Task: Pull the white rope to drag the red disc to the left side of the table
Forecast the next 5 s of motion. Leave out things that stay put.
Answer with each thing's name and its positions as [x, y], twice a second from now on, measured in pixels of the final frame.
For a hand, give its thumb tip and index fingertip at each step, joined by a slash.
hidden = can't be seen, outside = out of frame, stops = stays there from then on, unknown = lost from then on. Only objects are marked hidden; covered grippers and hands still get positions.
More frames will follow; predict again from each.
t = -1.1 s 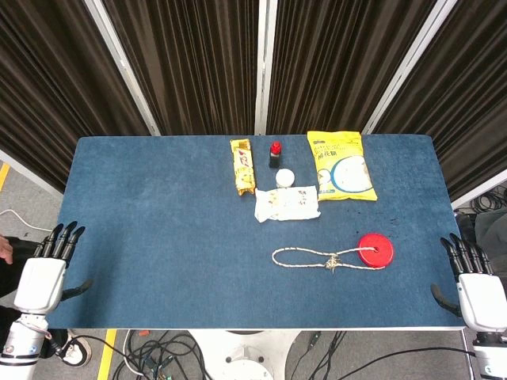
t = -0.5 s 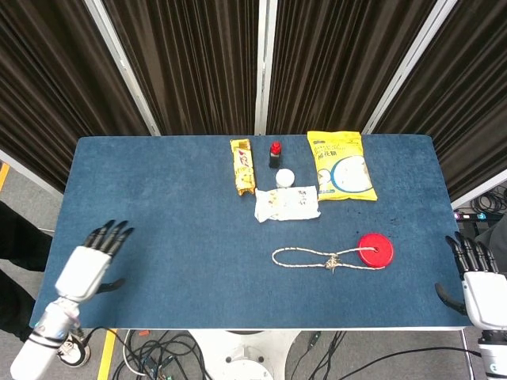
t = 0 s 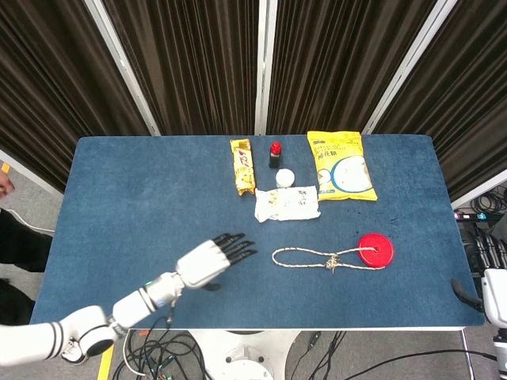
red disc: [375, 250] [375, 250] [375, 250] [375, 250] [345, 253] [302, 250] [187, 228] [151, 223] stops
white knotted rope: [327, 259] [327, 259] [327, 259] [324, 260] [296, 261] [253, 248] [136, 226] [109, 226] [130, 228] [141, 228] [146, 227]
left robot hand: [220, 287]/[257, 251] [250, 291]/[291, 260] [253, 291]/[293, 265] [250, 284]/[286, 260] [238, 277]/[268, 256] [198, 246]/[211, 234] [80, 229]/[89, 217] [69, 228]/[76, 216] [120, 231]/[130, 205] [122, 246]/[133, 193] [99, 259]/[101, 203]
right robot hand: [453, 280]/[471, 234] [463, 279]/[482, 234] [473, 279]/[496, 234] [471, 279]/[494, 234] [467, 277]/[490, 233] [463, 277]/[483, 234] [457, 276]/[477, 231] [452, 277]/[470, 231] stops
human hand: [13, 187]/[6, 195] [17, 253]/[13, 264] outside outside [8, 188]/[17, 184] [6, 250]/[6, 259] outside outside [13, 195]/[22, 194] [14, 229]/[26, 226] [3, 261]/[14, 255]

